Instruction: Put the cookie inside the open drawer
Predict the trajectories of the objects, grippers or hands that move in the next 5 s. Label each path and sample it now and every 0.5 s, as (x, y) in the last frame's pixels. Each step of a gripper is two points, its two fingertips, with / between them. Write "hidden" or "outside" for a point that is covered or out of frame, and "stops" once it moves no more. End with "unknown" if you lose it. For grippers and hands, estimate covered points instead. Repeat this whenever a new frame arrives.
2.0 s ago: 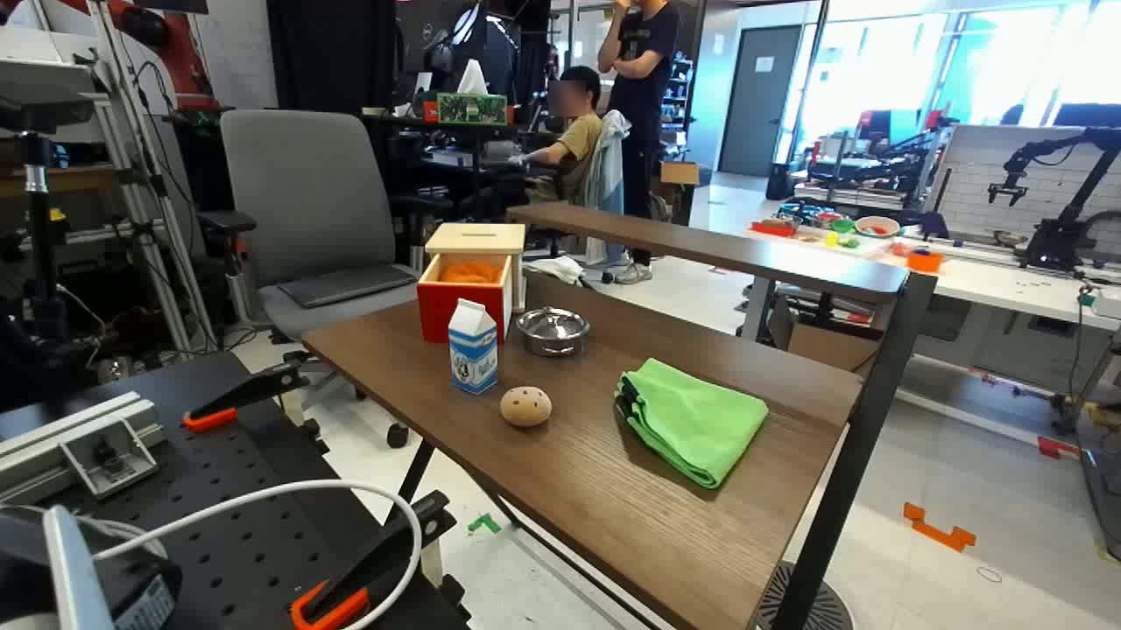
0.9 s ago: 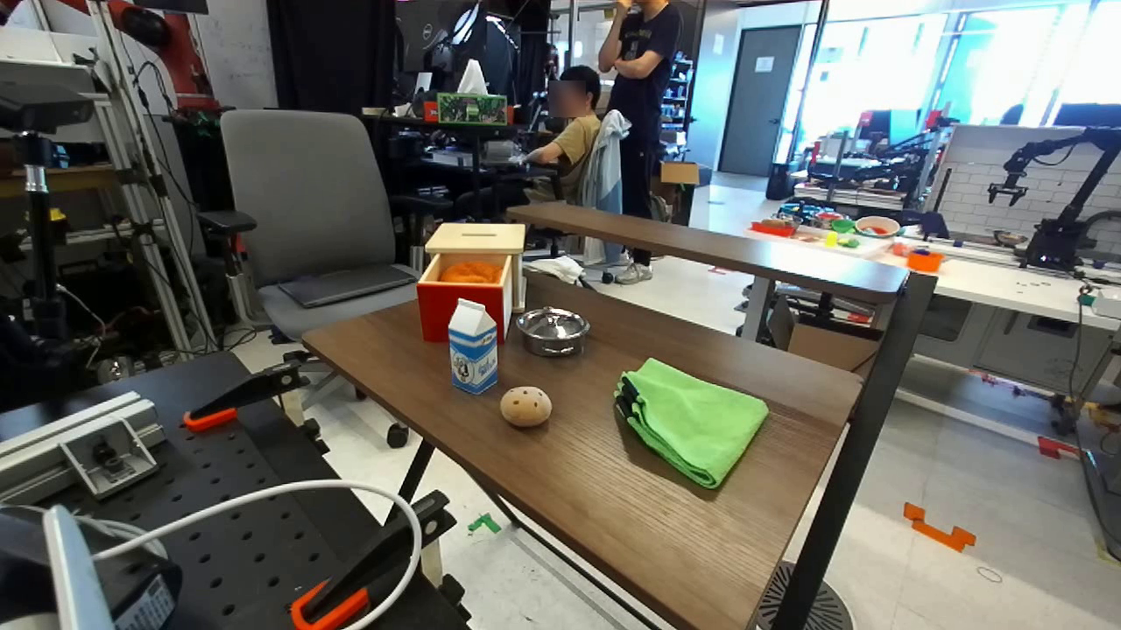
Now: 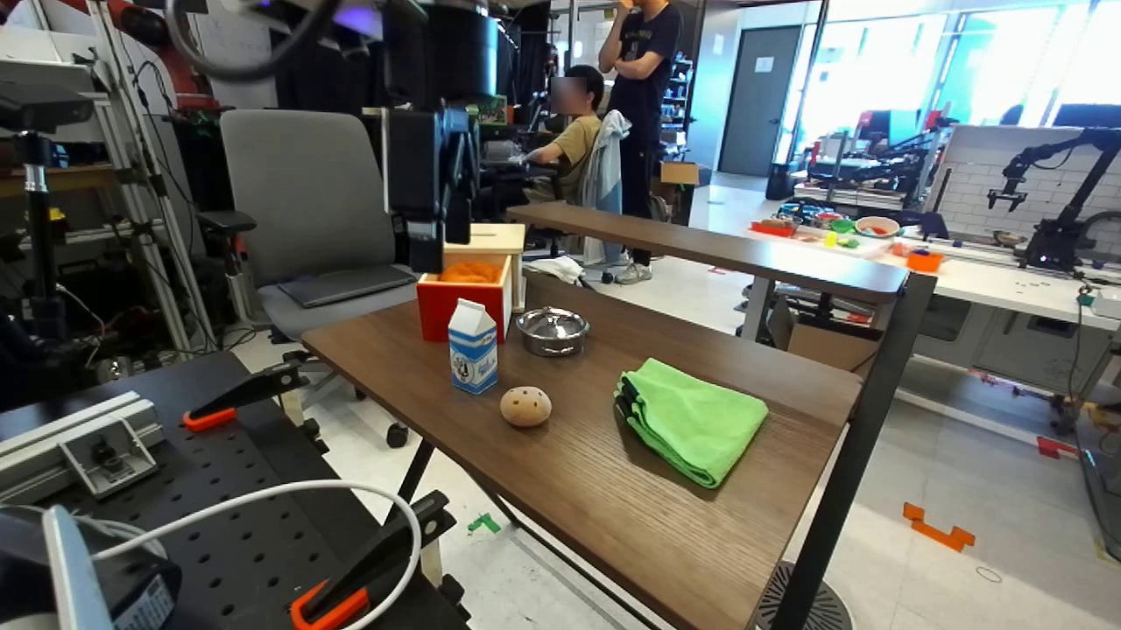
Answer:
chocolate chip cookie: (526, 406) (526, 406) (526, 406) (525, 406) (522, 408) (524, 406) (511, 329) (481, 246) (451, 220) (461, 239) (467, 260)
gripper: (431, 272)/(459, 246) (526, 345)/(559, 298) (565, 407)/(610, 357) (484, 430)/(542, 397) (486, 421)/(541, 394) (508, 428)/(532, 417) (517, 346)/(525, 343) (469, 232)/(476, 230) (442, 224)/(449, 222) (459, 246)/(465, 244) (454, 263)/(483, 255)

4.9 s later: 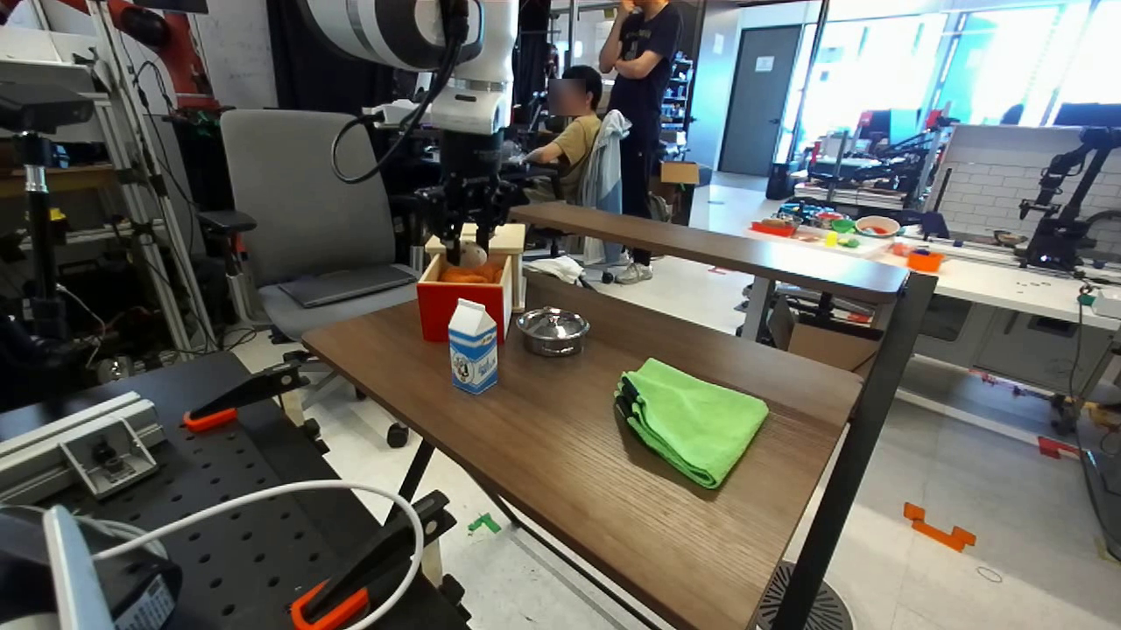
gripper: (455, 262)/(480, 256) (440, 257)/(490, 244) (382, 271)/(432, 269) (352, 227)/(388, 238) (338, 224)/(365, 245) (337, 225)/(364, 246) (387, 225)/(393, 242) (445, 235)/(414, 255) (478, 218)/(417, 240) (493, 206)/(424, 225) (470, 240)/(397, 257)

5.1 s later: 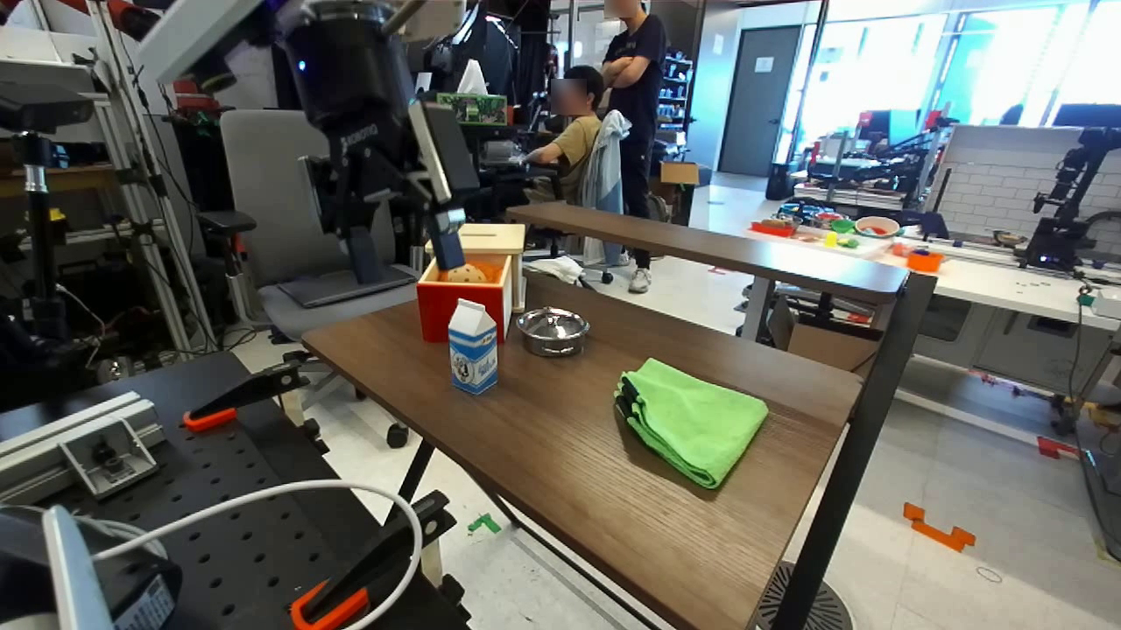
gripper: (455, 262)/(381, 276) (402, 344)/(315, 338) (415, 309)/(332, 299) (430, 307)/(353, 298) (444, 333)/(370, 327) (455, 331)/(386, 327) (469, 320)/(403, 316) (467, 316)/(403, 311) (459, 296)/(399, 293) stops

